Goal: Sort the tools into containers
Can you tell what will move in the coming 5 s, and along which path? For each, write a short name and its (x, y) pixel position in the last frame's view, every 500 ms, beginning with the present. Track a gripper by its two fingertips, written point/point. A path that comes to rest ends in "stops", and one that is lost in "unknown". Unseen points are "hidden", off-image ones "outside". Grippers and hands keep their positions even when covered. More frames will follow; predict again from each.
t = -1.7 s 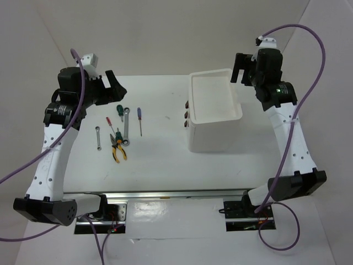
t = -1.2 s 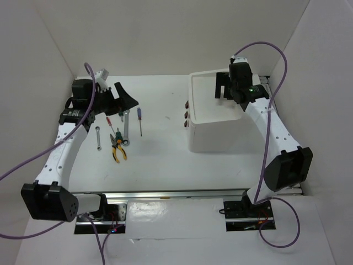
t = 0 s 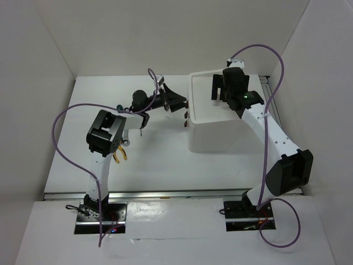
white top drawer: (210, 104) (210, 104) (207, 104) (189, 105) (184, 105) stops
blue-handled screwdriver: (140, 121) (140, 121) (140, 121) (140, 121) (140, 121) (140, 121) (136, 124) (135, 125) (135, 125) (139, 109) (148, 78)
robot's left gripper: (186, 105)/(186, 99) (187, 106)/(187, 102) (183, 105)/(183, 105) (159, 104)/(159, 104) (139, 87)/(146, 78) (138, 112)/(149, 108) (137, 116)/(149, 114) (134, 109)/(146, 106) (127, 114)/(139, 112) (135, 118)/(139, 118) (142, 78)/(145, 77)

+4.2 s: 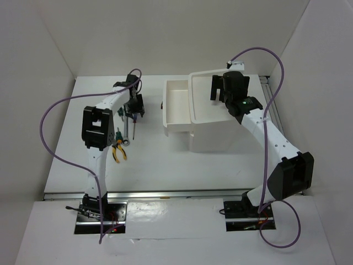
blue-handled screwdriver: (135, 125) (144, 93) (154, 67) (178, 89) (173, 104) stops
red-handled screwdriver: hidden hidden (112, 127) (112, 127) (112, 127) (112, 127) (112, 127) (111, 127) (115, 112) (144, 78) (168, 89)
robot's left gripper: (132, 118)/(141, 116) (138, 116)/(141, 115) (152, 54)/(155, 52) (181, 81)/(184, 79) (143, 83)/(160, 77) (99, 123)/(114, 115) (103, 124)/(115, 117) (107, 126)/(109, 124) (103, 104)/(103, 104) (134, 62)/(134, 61) (173, 67)/(177, 66)

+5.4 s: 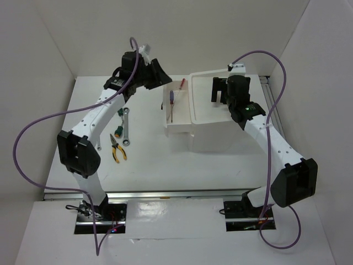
white top drawer: (184, 105) (184, 105) (187, 105) (204, 104) (210, 104) stops
white middle drawer: (207, 114) (207, 114) (207, 114) (207, 114) (207, 114) (207, 114) (207, 114) (206, 114) (190, 115) (180, 116) (180, 116)
red-handled screwdriver: (176, 99) (183, 108) (184, 109) hidden hidden hidden hidden hidden hidden hidden hidden
robot's left gripper: (163, 82)/(170, 79) (149, 94)/(149, 94) (168, 96)/(168, 96) (187, 114)/(187, 114) (168, 121)/(179, 115) (181, 121)/(183, 115) (185, 119)/(186, 113) (186, 115)/(186, 115) (160, 114)/(160, 114) (143, 93)/(151, 83) (112, 122)/(127, 113)

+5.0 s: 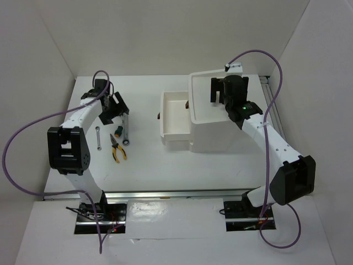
stubby green screwdriver: (120, 113) (120, 113) (119, 113) (118, 112) (122, 94) (172, 93) (184, 106) (186, 109) stops
robot's left gripper: (112, 122)/(127, 113) (113, 115)/(127, 107) (113, 116)/(124, 110) (113, 114)/(119, 110) (115, 97)/(121, 93) (171, 86)/(177, 84) (163, 100)/(180, 96) (113, 125)/(131, 121) (106, 131)/(123, 126) (108, 135)/(122, 131) (110, 133)/(117, 132)

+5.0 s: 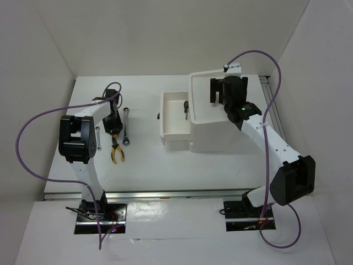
white middle drawer: (180, 116) (180, 116) (180, 116) (180, 116) (182, 116) (202, 115) (207, 114) stops
stubby green screwdriver with orange cap: (115, 130) (124, 112) (156, 97) (177, 120) (183, 126) hidden hidden hidden hidden hidden hidden
robot's left gripper: (110, 134)/(117, 132) (108, 123)/(116, 121) (156, 97)/(163, 96) (160, 110)/(167, 108) (152, 118)/(152, 118) (176, 116)/(176, 116) (172, 123)/(183, 120) (178, 133)/(181, 127) (183, 130)/(184, 124) (184, 128)/(185, 123) (184, 127)/(186, 122)

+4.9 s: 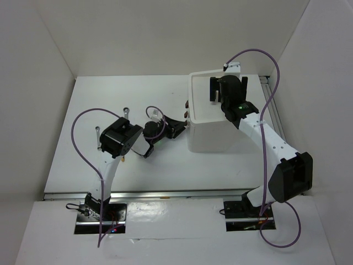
white bottom drawer: (206, 125) (206, 125) (206, 125) (206, 125) (206, 125) (206, 125) (188, 126) (181, 126) stops
robot's left gripper: (184, 127)/(186, 122) (184, 127)/(185, 122) (183, 125)/(184, 119) (182, 124)/(183, 120) (183, 125)/(184, 120) (185, 122)/(185, 122) (165, 123)/(165, 123) (150, 115)/(151, 111) (118, 88)/(132, 79) (115, 121)/(132, 116) (123, 127)/(128, 126)

